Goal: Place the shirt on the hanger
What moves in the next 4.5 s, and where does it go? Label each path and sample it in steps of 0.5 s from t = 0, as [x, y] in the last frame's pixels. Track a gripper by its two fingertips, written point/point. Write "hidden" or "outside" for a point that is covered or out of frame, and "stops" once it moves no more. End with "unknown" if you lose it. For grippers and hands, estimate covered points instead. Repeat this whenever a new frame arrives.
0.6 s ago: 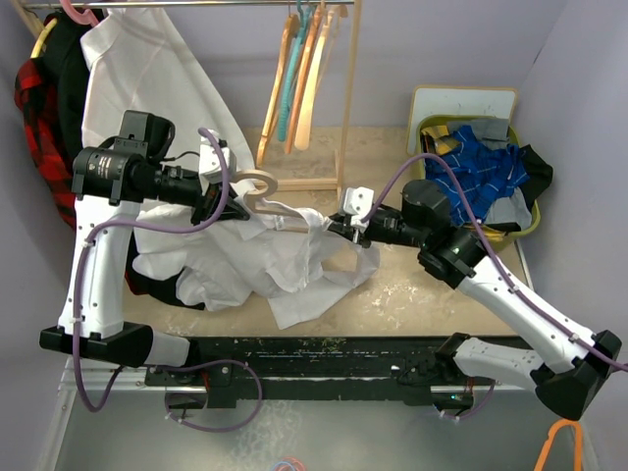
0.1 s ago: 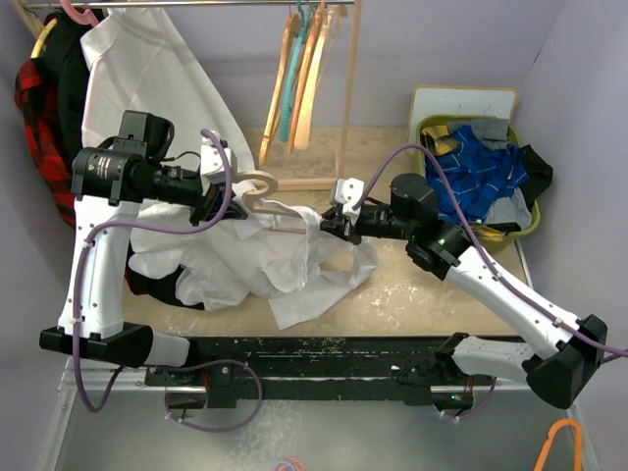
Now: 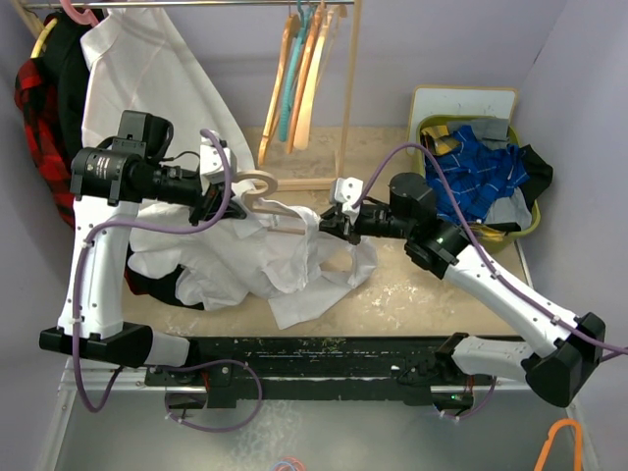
white shirt: [255, 257] [259, 257] [262, 257] [248, 245] [221, 229] [257, 201] [285, 172] [284, 158] stops
beige hanger with wide hook: [265, 213] [272, 215] [280, 216] [253, 201] [204, 178] [253, 107] [283, 61] [271, 54] [263, 52] [257, 51]
wooden hanger: [280, 82] [279, 82] [279, 82] [279, 82] [279, 82] [293, 66] [304, 56] stops
teal hanger: [292, 72] [292, 72] [292, 72] [292, 72] [292, 72] [306, 60] [315, 51] stops
wooden hanger: [304, 77] [304, 77] [303, 77] [304, 77] [304, 77] [317, 64] [328, 56] stops
pale wooden hanger: [313, 79] [313, 79] [313, 79] [313, 79] [313, 79] [325, 66] [338, 58] stops
robot's left gripper: [249, 211]/[249, 213] [237, 195]/[242, 219] [211, 199]/[216, 213] [175, 136]/[203, 177] outside/[8, 65] outside outside/[22, 103] outside/[46, 106] outside/[50, 107] [2, 133]/[60, 109]
robot's right gripper: [309, 226]/[309, 224] [330, 237]/[330, 236] [343, 238]/[343, 237] [342, 241]/[342, 240] [281, 213]/[282, 212] [303, 158]/[304, 158] [305, 109]/[306, 108] [299, 91]/[301, 90] [292, 92]/[294, 91] [272, 96]/[277, 95]

